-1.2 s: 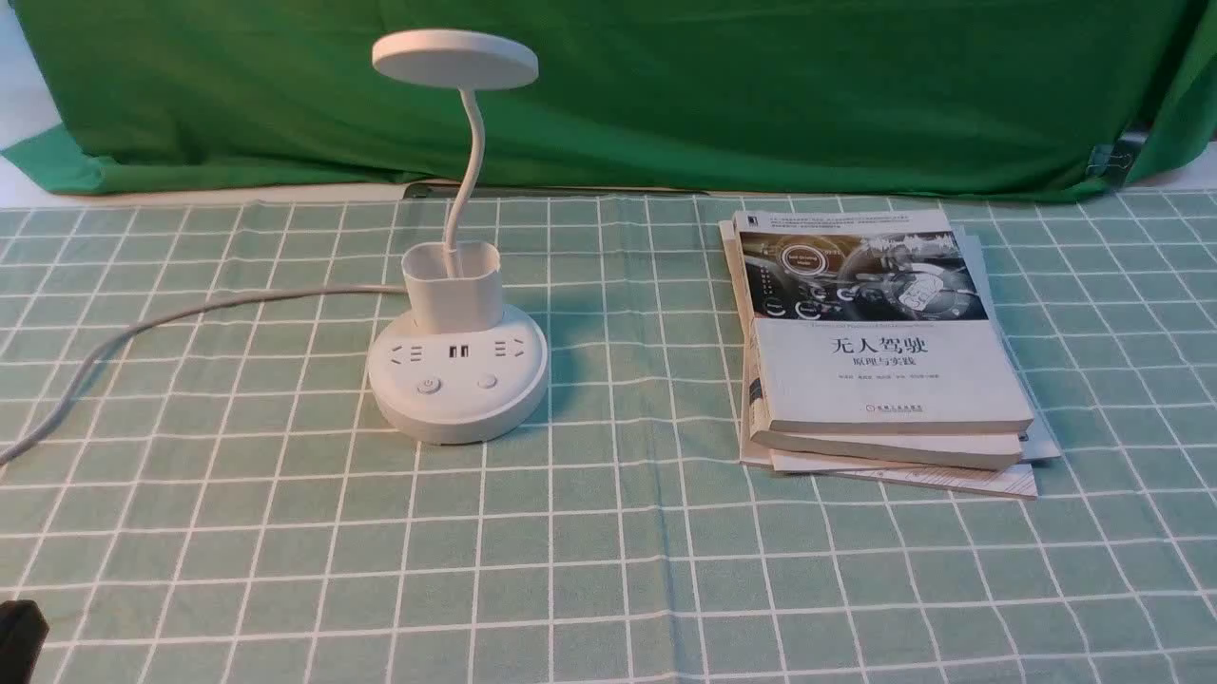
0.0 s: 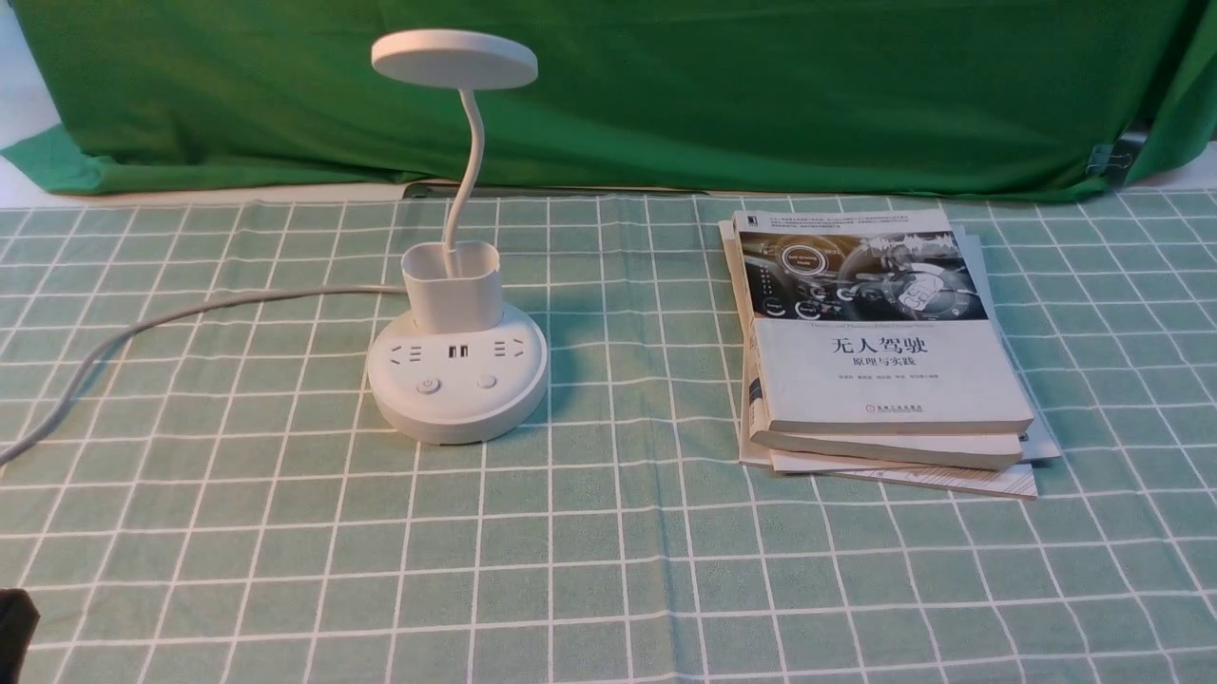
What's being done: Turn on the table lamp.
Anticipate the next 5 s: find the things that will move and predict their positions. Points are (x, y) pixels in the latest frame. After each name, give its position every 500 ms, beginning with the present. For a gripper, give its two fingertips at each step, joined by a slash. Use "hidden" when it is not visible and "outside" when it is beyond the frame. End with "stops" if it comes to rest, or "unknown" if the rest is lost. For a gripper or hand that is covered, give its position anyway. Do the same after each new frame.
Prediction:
robot's left gripper: outside outside outside (255, 474)/(256, 474) (487, 399)/(487, 399) (497, 364)/(497, 364) (490, 377)/(490, 377) (493, 372)/(493, 372) (493, 369)/(494, 370) (496, 385)/(497, 385) (480, 431)/(481, 431)

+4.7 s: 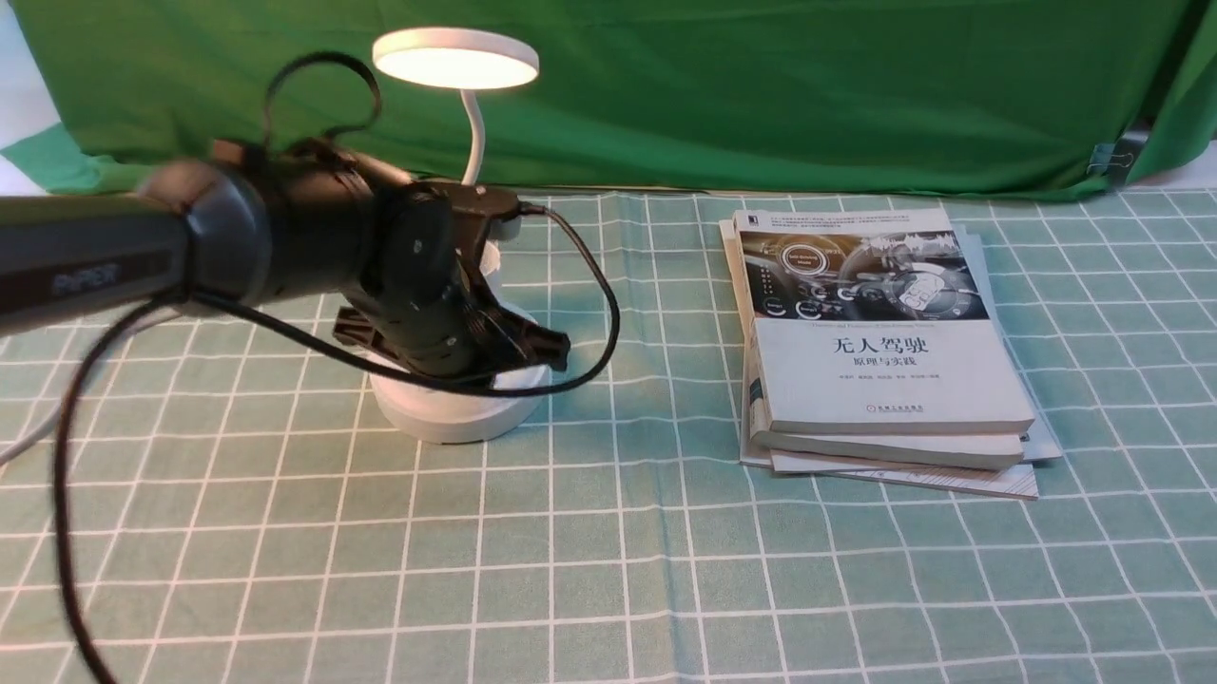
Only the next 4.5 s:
robot's left gripper: (487, 381)/(488, 381) (476, 454)/(477, 454) (170, 400)/(171, 401) (167, 556)/(168, 556) outside (28, 626)/(29, 626) stops

